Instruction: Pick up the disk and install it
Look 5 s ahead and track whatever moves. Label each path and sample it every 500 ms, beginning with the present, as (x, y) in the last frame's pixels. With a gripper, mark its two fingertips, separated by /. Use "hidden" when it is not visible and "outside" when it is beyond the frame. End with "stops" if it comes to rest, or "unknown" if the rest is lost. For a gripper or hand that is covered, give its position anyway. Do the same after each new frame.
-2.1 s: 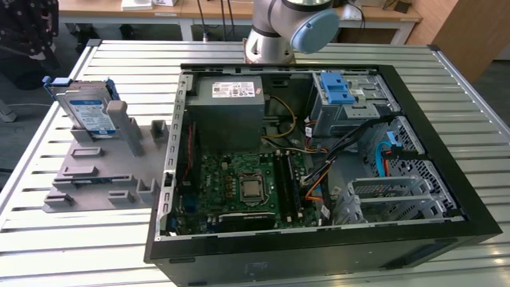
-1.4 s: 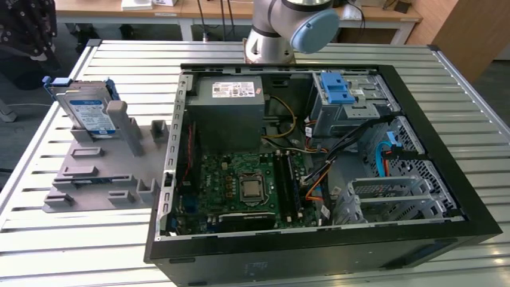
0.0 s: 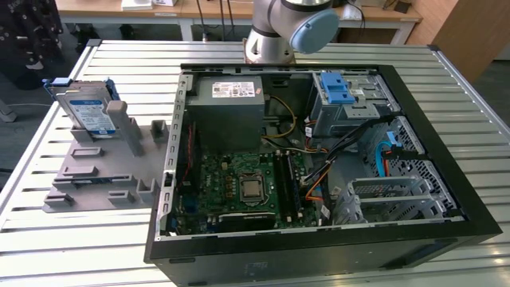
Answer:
gripper: (61, 66)/(50, 78) (63, 65)/(48, 84) (64, 68)/(49, 88) (66, 71)/(52, 90) (65, 72)/(51, 91) (66, 76)/(52, 95) (67, 78)/(54, 97) (67, 80)/(56, 96) (68, 81)/(57, 97) (69, 83)/(59, 100) (70, 85)/(60, 101)

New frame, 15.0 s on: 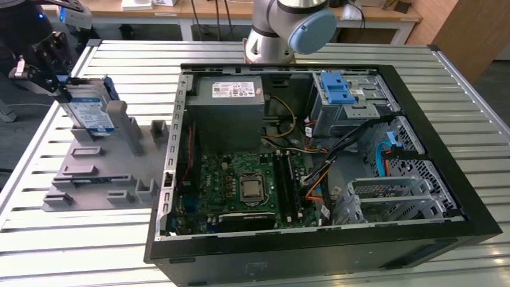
hard disk in blue caddy: (87, 104) (86, 103) (85, 102) (84, 101) (84, 100) (84, 99) (84, 99) (82, 98) (81, 96) (80, 94) (79, 92)
gripper: (70, 92)/(65, 102) (69, 90)/(63, 100) (68, 89)/(63, 99) (68, 88)/(62, 97) (67, 87)/(61, 97) (67, 87)/(61, 96) (67, 87)/(61, 96) (66, 85)/(60, 95) (65, 83)/(59, 93) (63, 81)/(57, 91) (62, 79)/(56, 89)

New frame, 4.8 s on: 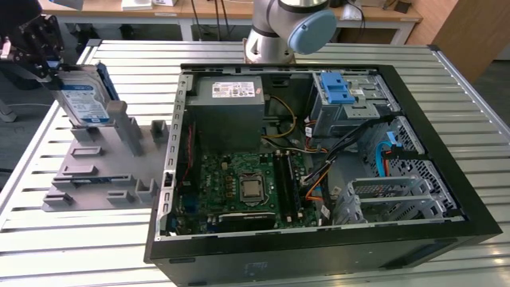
hard disk in blue caddy: (80, 93) (79, 91) (77, 89) (76, 88) (75, 86) (74, 84) (73, 84) stops
gripper: (63, 80)/(56, 90) (61, 78)/(55, 87) (60, 76)/(54, 85) (59, 74)/(52, 84) (58, 72)/(51, 82) (57, 71)/(50, 80) (56, 69)/(49, 79) stops

